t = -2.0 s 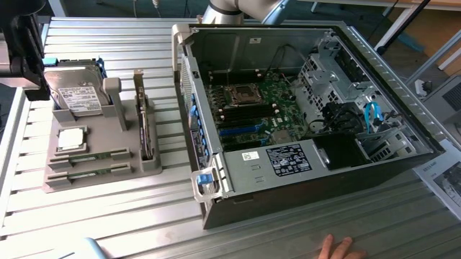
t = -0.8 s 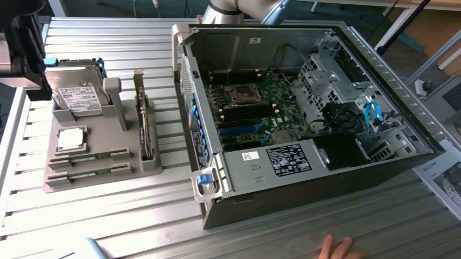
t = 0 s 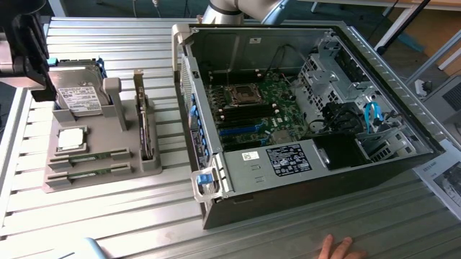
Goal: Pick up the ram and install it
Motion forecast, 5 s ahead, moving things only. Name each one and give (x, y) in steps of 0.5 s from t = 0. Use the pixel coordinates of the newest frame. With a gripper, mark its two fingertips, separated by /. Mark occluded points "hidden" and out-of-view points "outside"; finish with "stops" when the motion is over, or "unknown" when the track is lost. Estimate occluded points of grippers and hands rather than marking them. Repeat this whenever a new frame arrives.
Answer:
black two-finger gripper: (45, 100)/(47, 88) (49, 100)/(50, 88) (53, 101)/(53, 88) (55, 101)/(55, 89) stops

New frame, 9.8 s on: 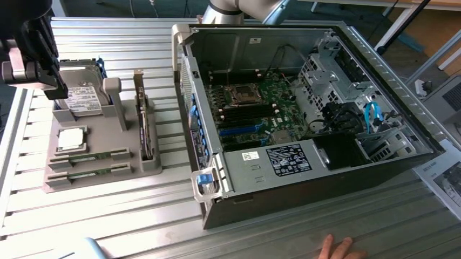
black two-finger gripper: (58, 99)/(58, 87) (58, 100)/(58, 89) (59, 102)/(59, 90) (59, 103)/(59, 92) (60, 105)/(60, 94) (61, 108)/(61, 96) (62, 112)/(62, 100) (65, 117)/(65, 106) (68, 124)/(68, 112) (71, 131)/(70, 119) (74, 136)/(73, 125)

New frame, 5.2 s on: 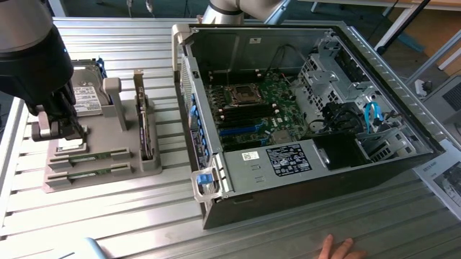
black two-finger gripper: (75, 138)/(74, 127) (75, 138)/(74, 127) (75, 139)/(74, 129) (75, 142)/(74, 131) (77, 142)/(76, 131) (79, 142)/(78, 131) (81, 142)/(80, 132) (82, 144)/(82, 134) (83, 146)/(83, 136) stops

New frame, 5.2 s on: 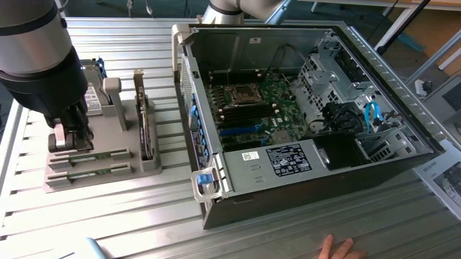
black two-finger gripper: (85, 150)/(84, 140) (87, 153)/(86, 143) (89, 156)/(88, 147) (90, 159)/(89, 150) (91, 162)/(90, 153) (93, 164)/(91, 156) (94, 167)/(92, 158) (94, 169)/(93, 161) (95, 171)/(94, 163) stops

